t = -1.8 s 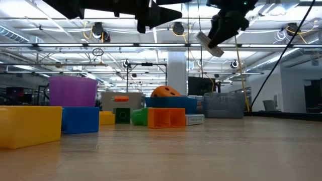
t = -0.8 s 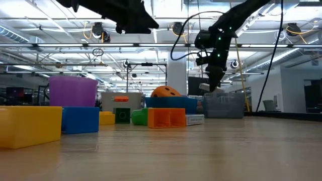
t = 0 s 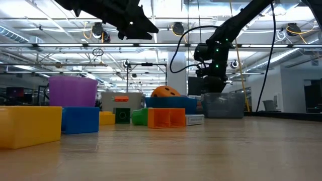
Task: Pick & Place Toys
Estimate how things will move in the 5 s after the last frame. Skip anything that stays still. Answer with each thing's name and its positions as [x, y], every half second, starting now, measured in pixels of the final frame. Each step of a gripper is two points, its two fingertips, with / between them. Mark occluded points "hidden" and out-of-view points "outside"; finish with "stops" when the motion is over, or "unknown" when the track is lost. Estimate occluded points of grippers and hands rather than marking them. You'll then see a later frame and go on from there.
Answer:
robot's left gripper: [153, 37]/[159, 31] [153, 37]/[159, 31] [153, 36]/[159, 30] [153, 37]/[159, 31] [153, 37]/[159, 31] [153, 36]/[159, 31] [155, 37]/[157, 32] [134, 56]/[132, 47] [123, 74]/[127, 71] [122, 116]/[128, 120] [123, 117]/[126, 120]
robot's right gripper: [214, 101]/[218, 98] [214, 101]/[218, 98] [215, 101]/[219, 99] [216, 104]/[220, 102] [213, 103]/[218, 102] [209, 88]/[213, 87] [185, 50]/[188, 62] [181, 50]/[178, 60] [208, 33]/[201, 48] [209, 39]/[201, 51] [201, 46]/[198, 55]

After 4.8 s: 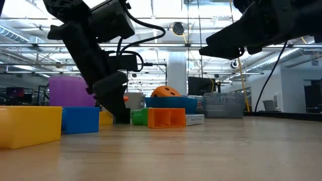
dark green toy block: [122, 116] [120, 116] [119, 116] [119, 116] [119, 116] [119, 116] [120, 109] [125, 91] [129, 78] [130, 87] hidden
robot's left gripper: [122, 118]/[127, 122] [131, 87]/[131, 87] [124, 74]/[124, 74] [120, 105]/[122, 105] [122, 107]/[126, 108] [122, 110]/[126, 113] [120, 117]/[123, 120] [122, 112]/[122, 113] [135, 72]/[136, 75] [133, 84]/[135, 85] [135, 94]/[137, 95]
robot's right gripper: [205, 43]/[199, 53] [196, 51]/[195, 58] [189, 58]/[192, 61] [188, 57]/[188, 62] [187, 61]/[188, 65] stops

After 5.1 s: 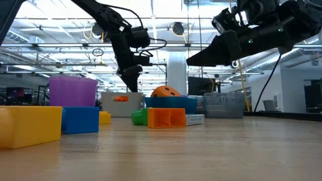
robot's left gripper: [135, 92]/[137, 94] [125, 80]/[128, 81] [105, 55]/[107, 53] [51, 75]/[54, 74] [12, 79]/[26, 78] outside/[1, 94] outside/[7, 103] outside/[10, 107] outside/[7, 119] [5, 116]/[16, 119] [24, 114]/[30, 116]
robot's right gripper: [186, 62]/[187, 64] [186, 63]/[188, 65] [186, 63]/[188, 65] [186, 62]/[187, 64] [189, 58]/[187, 66] [193, 51]/[189, 62] stops

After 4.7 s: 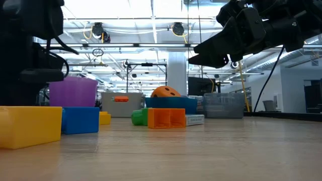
robot's left gripper: [13, 115]/[22, 118] [27, 114]/[32, 116] [14, 115]/[18, 117] [26, 88]/[29, 91] [37, 90]/[39, 93] [47, 94]/[49, 96] [46, 95]/[46, 95] [34, 90]/[38, 94] [41, 92]/[32, 96] [51, 96]/[26, 96] [56, 107]/[30, 108]

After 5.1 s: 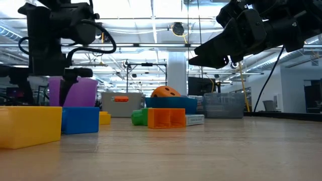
yellow toy block: hidden hidden [49, 112] [102, 86] [136, 71] [141, 78] hidden hidden hidden hidden hidden
robot's left gripper: [56, 110]/[31, 111] [52, 113]/[29, 115] [54, 114]/[40, 116] [106, 86]/[99, 90] [136, 75]/[134, 79] [143, 77]/[142, 81] [142, 73]/[141, 80] [139, 57]/[142, 56] [152, 65]/[154, 62] [190, 34]/[191, 28] [173, 37]/[173, 32]
robot's right gripper: [194, 52]/[189, 62] [194, 52]/[189, 62] [194, 52]/[189, 62] [193, 51]/[189, 61] [193, 50]/[188, 60] [194, 52]/[189, 62] [194, 54]/[190, 65] [199, 60]/[193, 71] [190, 53]/[192, 63] [183, 57]/[186, 63] [182, 66]/[188, 73]

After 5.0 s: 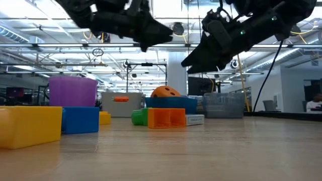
flat white printed box: [191, 120] [192, 120] [194, 120] [200, 119] [220, 119] [228, 118] stops
robot's left gripper: [173, 37]/[173, 32] [137, 27]/[136, 21] [134, 28]/[133, 22] [134, 29]/[133, 23] [133, 30]/[132, 24] [134, 29]/[132, 24] [133, 30]/[133, 25] stops
robot's right gripper: [182, 66]/[188, 73] [164, 96]/[174, 100] [178, 123]/[188, 117] [205, 137]/[209, 125] [214, 103]/[220, 95] [209, 87]/[219, 87] [214, 87]/[223, 87] [214, 89]/[224, 89] [215, 91]/[227, 97] [219, 109]/[230, 110] [219, 116]/[231, 114]

